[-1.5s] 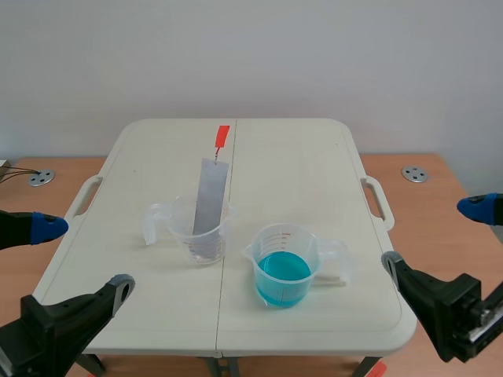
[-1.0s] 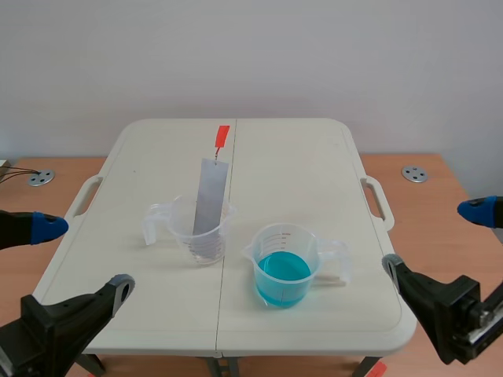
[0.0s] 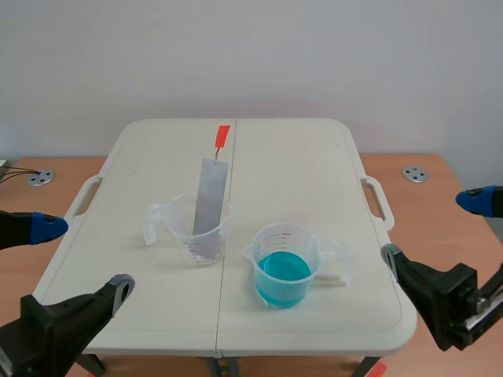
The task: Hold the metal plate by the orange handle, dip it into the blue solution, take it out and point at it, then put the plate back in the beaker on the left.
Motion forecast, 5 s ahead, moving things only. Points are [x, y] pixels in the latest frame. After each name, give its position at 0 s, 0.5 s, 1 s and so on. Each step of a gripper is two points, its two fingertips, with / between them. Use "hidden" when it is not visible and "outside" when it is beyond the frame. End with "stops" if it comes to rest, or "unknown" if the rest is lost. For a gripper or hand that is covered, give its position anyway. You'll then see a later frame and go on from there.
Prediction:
robot's left gripper: [64, 233]/[124, 279] [91, 255]/[91, 255] [73, 331]/[73, 331] outside outside outside outside stops
robot's right gripper: [399, 249]/[470, 205] [369, 225]/[437, 184] [329, 188]/[394, 156] [290, 153]/[352, 136] [252, 149]/[307, 139] [217, 137]/[271, 131] [195, 131]/[249, 128] [184, 136]/[238, 134] [187, 140]/[227, 137] [197, 139]/[218, 137] [201, 135]/[210, 134]

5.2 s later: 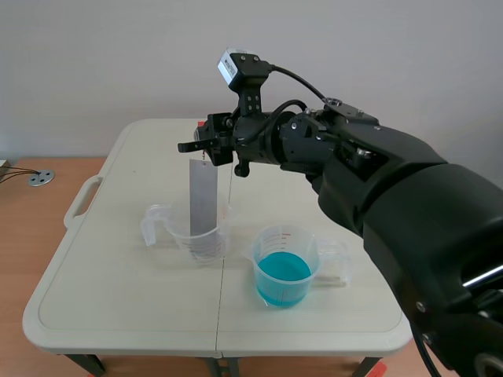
metal plate with orange handle: [204, 201] [199, 200] [195, 198] [190, 192] [187, 165] [188, 139] [195, 129] [214, 140] [247, 155] [284, 174] [288, 176]
robot's left gripper: outside outside outside outside outside outside outside [81, 272]/[81, 272] [120, 230]/[120, 230] [152, 221]/[152, 221] [172, 229]/[172, 229]
robot's right gripper: [202, 134]/[204, 134] [186, 127]/[187, 127] [178, 131]/[179, 130] [171, 137]/[173, 137] [172, 117]/[173, 116] [164, 58]/[165, 57] [173, 33]/[174, 33] [203, 40]/[205, 39] [235, 58]/[237, 57] [279, 82]/[281, 81] [294, 85]/[296, 84]

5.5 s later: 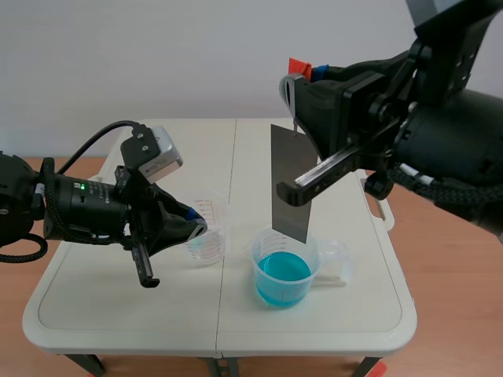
metal plate with orange handle: [293, 177] [293, 178] [293, 178] [293, 179] [294, 181] [293, 183] [286, 208] [285, 225] [286, 240] [287, 254] [287, 254]
robot's left gripper: [202, 228]/[202, 228] [241, 226]/[241, 226] [247, 224]/[247, 224] [242, 222]/[242, 222] [144, 209]/[144, 209] [30, 287]/[30, 287] outside outside outside stops
robot's right gripper: [294, 85]/[296, 84] [294, 85]/[296, 85] [294, 87]/[296, 86] [294, 88]/[296, 87] [294, 90]/[296, 89] [294, 91]/[296, 90] [288, 130]/[289, 130] [283, 156]/[284, 155] [285, 184]/[287, 183] [287, 197]/[289, 197] [287, 197]/[289, 197]

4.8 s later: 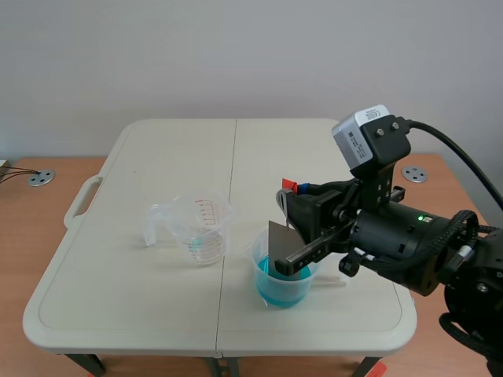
metal plate with orange handle: [287, 254] [287, 254] [287, 254] [287, 254] [288, 254] [294, 232] [299, 209] [303, 189] [299, 173] [294, 158] [294, 159]
robot's left gripper: outside outside outside outside outside outside outside outside [56, 272]/[56, 272] [140, 232]/[140, 232] [189, 208]/[189, 208]
robot's right gripper: [287, 197]/[289, 197] [287, 197]/[289, 197] [287, 197]/[289, 197] [287, 197]/[289, 197] [287, 196]/[289, 195] [286, 170]/[288, 170] [303, 136]/[305, 135] [302, 111]/[304, 110] [299, 68]/[301, 67] [295, 60]/[296, 60] [295, 61]/[296, 60]

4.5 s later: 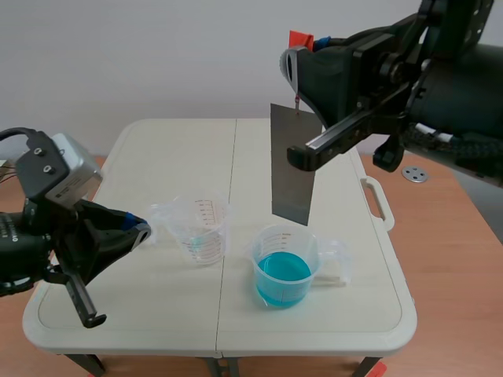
metal plate with orange handle: [294, 158] [294, 159] [294, 159] [294, 159] [295, 159] [294, 159] [290, 155] [280, 145] [269, 136] [246, 127] [219, 119]
robot's left gripper: [140, 232]/[140, 232] [189, 208]/[189, 208] [223, 214]/[223, 214] [231, 213]/[231, 213] [232, 211]/[232, 211] [216, 211]/[216, 211] [147, 223]/[147, 223] [57, 292]/[57, 292] outside outside outside
robot's right gripper: [295, 60]/[296, 60] [295, 61]/[296, 60] [295, 62]/[296, 61] [295, 62]/[296, 61] [295, 62]/[296, 61] [295, 62]/[296, 61] [295, 62]/[296, 61] [295, 61]/[296, 61] [275, 33]/[276, 32] outside [212, 18]/[213, 18]

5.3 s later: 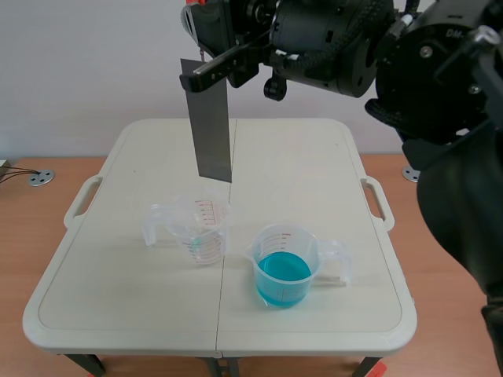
metal plate with orange handle: [209, 115] [189, 123] [177, 137] [178, 155] [186, 172] [189, 196] [185, 204] [188, 210] [193, 214] [200, 209] [206, 205]
robot's right gripper: [195, 16]/[197, 16] [179, 23]/[181, 23] [156, 48]/[158, 48] [160, 76]/[161, 76] [168, 99]/[169, 98] [179, 131]/[180, 131] [173, 140]/[175, 140] [174, 146]/[175, 146] [180, 154]/[183, 154] [181, 147]/[211, 148] [195, 121]/[251, 129]

